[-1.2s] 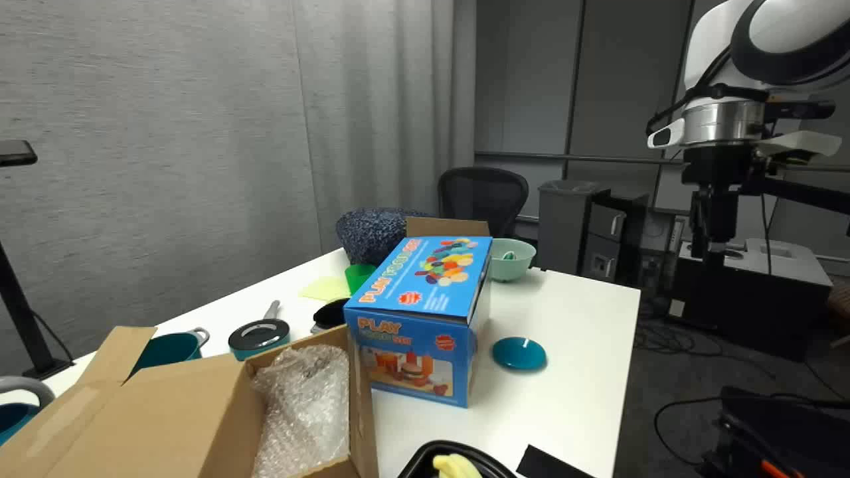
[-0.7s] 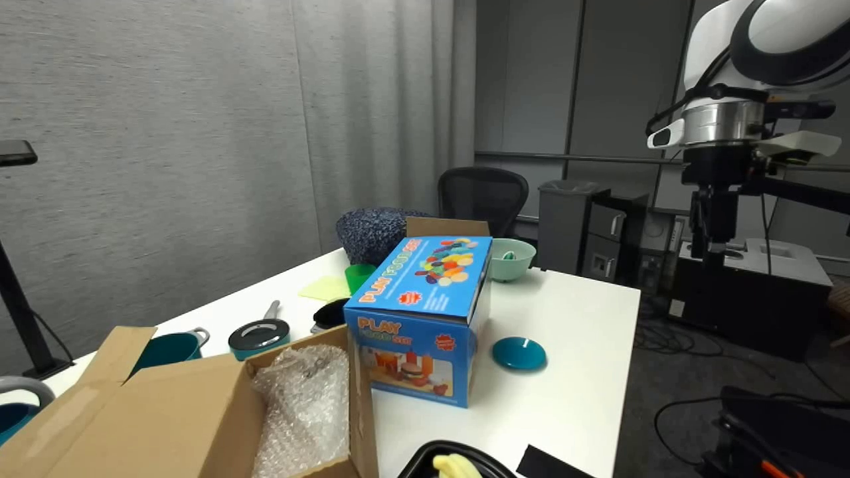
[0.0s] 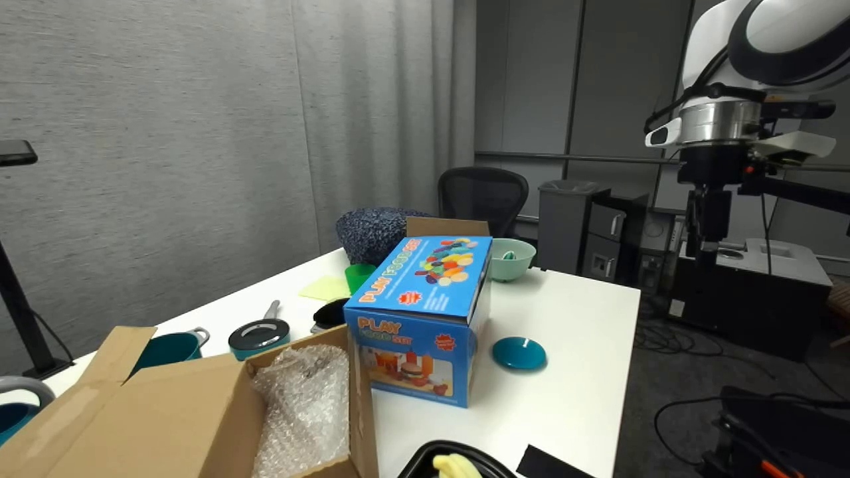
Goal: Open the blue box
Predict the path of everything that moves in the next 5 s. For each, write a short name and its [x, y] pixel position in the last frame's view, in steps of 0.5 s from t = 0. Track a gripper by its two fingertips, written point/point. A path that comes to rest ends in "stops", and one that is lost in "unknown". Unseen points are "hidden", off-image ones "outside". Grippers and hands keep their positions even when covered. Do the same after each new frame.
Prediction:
gripper: [696, 256]/[706, 267] [622, 246]/[607, 250] [572, 252]/[545, 257] [568, 253]/[540, 257] [548, 260]/[516, 262] [526, 266]/[496, 267] [508, 267]/[498, 268] [494, 269]/[493, 269] [489, 269]/[489, 269] [474, 248]/[474, 248] [459, 221]/[459, 221]

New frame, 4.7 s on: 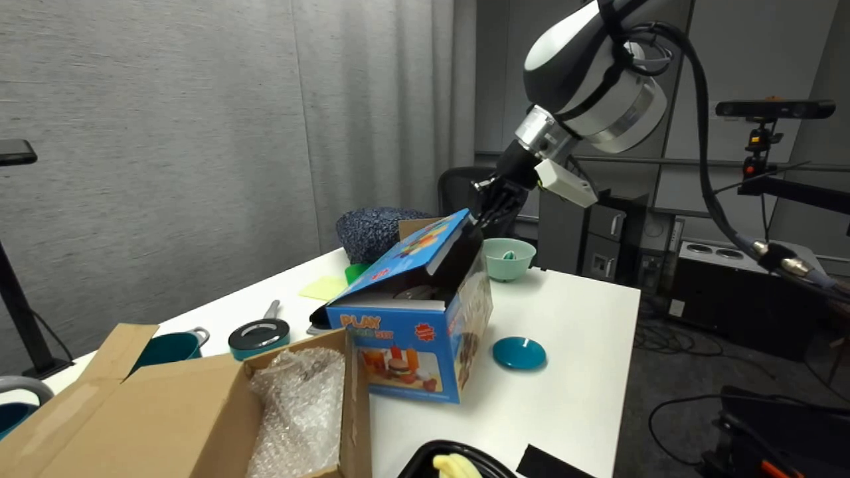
blue play food box: [414, 311] [413, 306] [410, 300] [405, 297] [398, 295] [396, 295] [395, 295] [393, 295] [392, 300] stops
gripper: [468, 235]/[468, 235] [447, 207]/[446, 207] [405, 179]/[405, 179] [377, 193]/[376, 193] [370, 225]/[369, 225] [360, 225]/[360, 225] [360, 228]/[359, 228] [338, 217]/[337, 217] [348, 234]/[348, 234] [352, 266]/[352, 266] [336, 250]/[336, 250]

